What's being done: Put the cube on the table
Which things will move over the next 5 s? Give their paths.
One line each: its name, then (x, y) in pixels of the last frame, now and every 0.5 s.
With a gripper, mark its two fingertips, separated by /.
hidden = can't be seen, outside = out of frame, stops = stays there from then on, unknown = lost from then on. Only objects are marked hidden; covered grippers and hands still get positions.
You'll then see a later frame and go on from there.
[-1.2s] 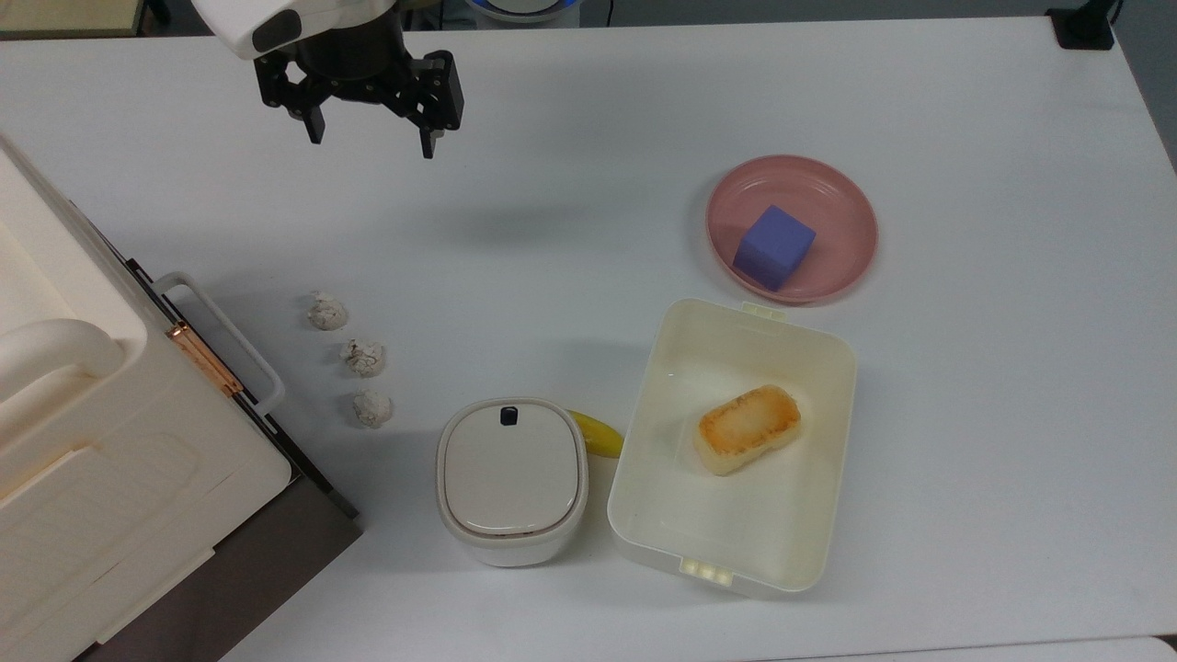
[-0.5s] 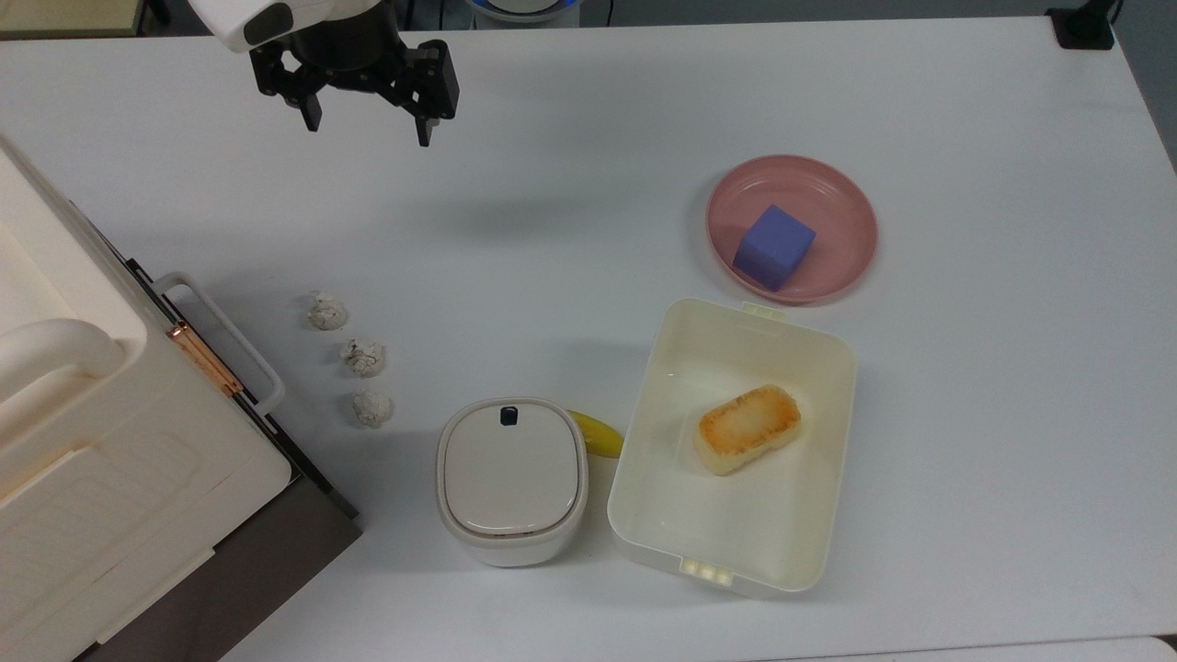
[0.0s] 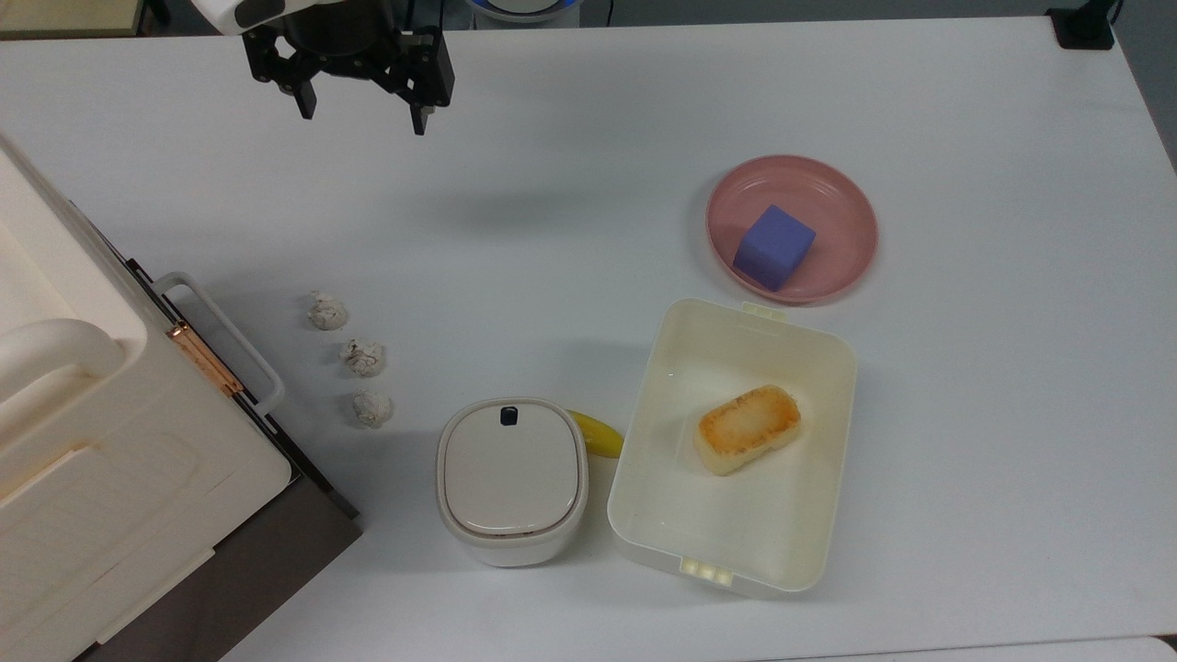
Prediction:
purple cube: (774, 246) (774, 246) (774, 246) (774, 246) (774, 246) (774, 246) (774, 246) (759, 242) (673, 209) (533, 237) (532, 226)
gripper: (314, 112)/(415, 127) (327, 99)/(428, 113) (426, 109)/(524, 111) (546, 137)/(637, 125) (658, 213)/(727, 178) (709, 240)/(758, 193) (748, 270)/(794, 228) (747, 255)/(777, 231) (649, 214)/(688, 190) (488, 245)/(550, 221) (420, 174)/(515, 176)

